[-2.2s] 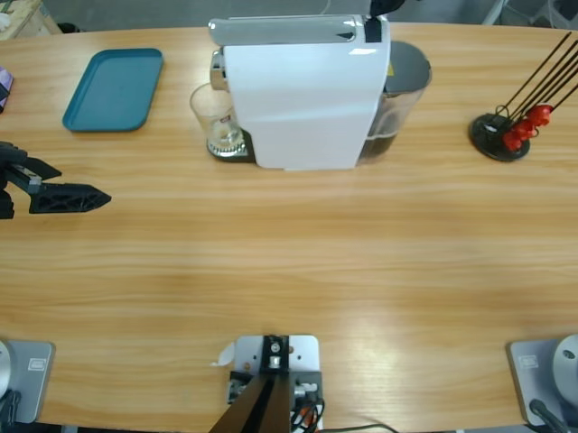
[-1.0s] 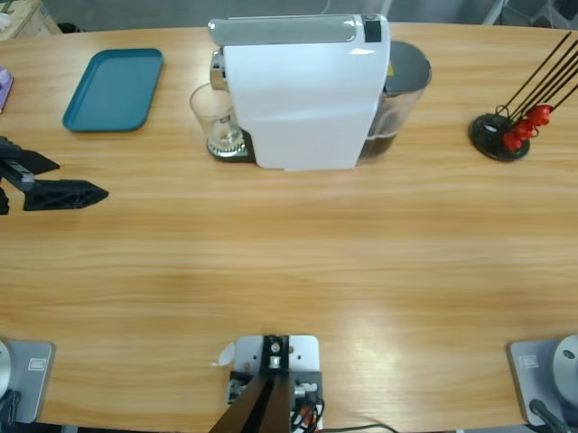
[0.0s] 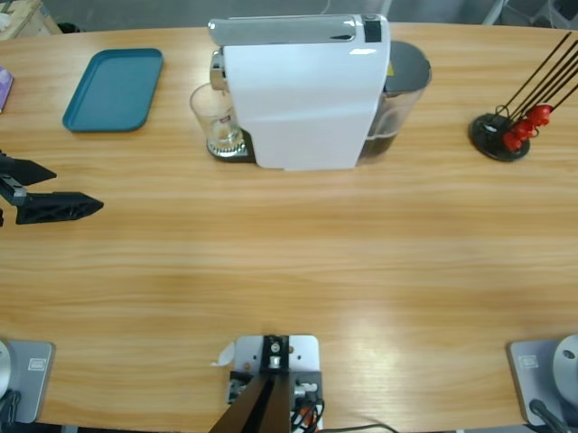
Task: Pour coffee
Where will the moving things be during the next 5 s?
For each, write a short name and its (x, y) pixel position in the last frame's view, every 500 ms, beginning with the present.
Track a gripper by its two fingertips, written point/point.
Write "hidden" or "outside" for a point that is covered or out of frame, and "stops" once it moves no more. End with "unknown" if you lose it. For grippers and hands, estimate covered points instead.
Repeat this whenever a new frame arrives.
robot's left gripper: (31, 176)/(76, 210) (46, 160)/(88, 199) (46, 158)/(88, 197) (47, 158)/(89, 196) (48, 158)/(89, 197) (48, 157)/(90, 195) (49, 155)/(90, 195) (54, 152)/(94, 194) (58, 129)/(96, 175) (55, 126)/(91, 175) (44, 134)/(79, 186)
robot's right gripper: outside outside (378, 4)/(378, 4) outside (378, 1)/(378, 1) (350, 15)/outside outside (505, 130)/(557, 79) (518, 208)/(565, 156) (530, 210)/(576, 157) (527, 188)/outside

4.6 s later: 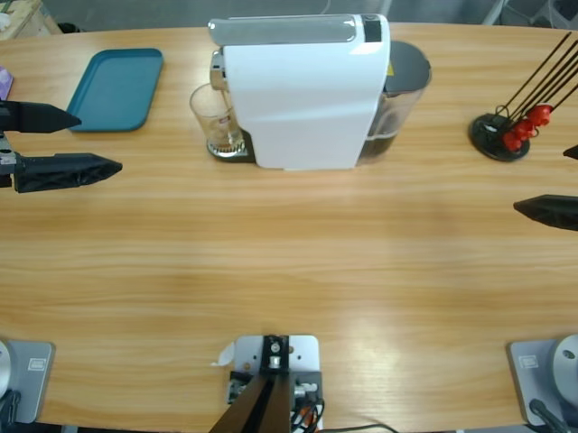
robot's left gripper: (54, 125)/(90, 174) (43, 132)/(78, 185) (41, 129)/(76, 182) (48, 134)/(78, 191) (52, 134)/(77, 203) (40, 98)/(74, 171) (35, 89)/(72, 151) (48, 95)/(75, 162) (52, 105)/(82, 168) (41, 116)/(75, 174) (36, 110)/(74, 166)
robot's right gripper: (532, 210)/outside (534, 186)/outside stops

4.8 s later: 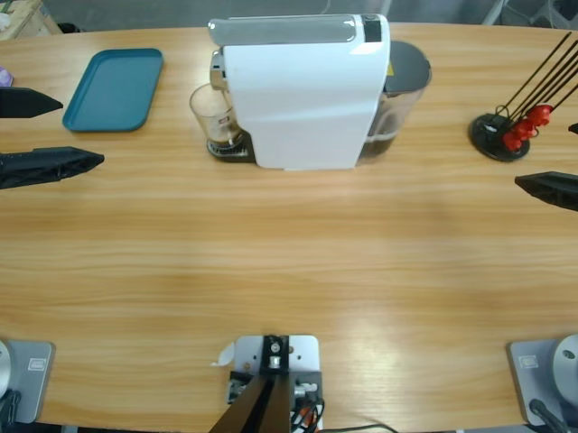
robot's left gripper: (34, 109)/(72, 166) (35, 109)/(73, 163) (33, 108)/(71, 159) (35, 109)/(73, 159) (37, 110)/(74, 161) (48, 115)/(83, 169) (50, 116)/(84, 169) (55, 117)/(88, 169) (111, 94)/(147, 137) (150, 91)/(177, 141) (185, 90)/(208, 137)
robot's right gripper: (535, 188)/outside (535, 188)/outside (535, 188)/outside (535, 188)/outside (535, 188)/outside (535, 189)/outside (535, 189)/outside (535, 189)/outside (534, 189)/outside (526, 192)/(575, 139) (509, 198)/(556, 146)

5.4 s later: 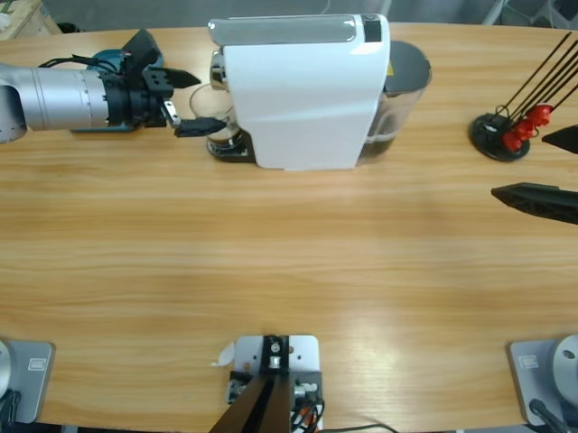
clear glass cup: (218, 118) (218, 120) (217, 122) (191, 110) (148, 88) (106, 66) (96, 66) (101, 72) stops
robot's left gripper: (186, 84)/(208, 126) (199, 93)/(217, 133) (205, 105)/(214, 124) (195, 111)/(196, 112) (122, 69)/(123, 70) (66, 42)/(68, 43) (84, 57)/(86, 57) (71, 64)/(110, 66) (54, 48)/(101, 55) outside/(31, 107) outside
robot's right gripper: (509, 197)/(556, 145) (505, 198)/(552, 147) (504, 199)/(550, 147) (502, 195)/(548, 143) (499, 190)/(545, 138) (498, 190)/(544, 138) (495, 188)/(541, 137) (494, 189)/(541, 137) (494, 191)/(541, 140) (503, 188)/(553, 137) (519, 180)/(574, 130)

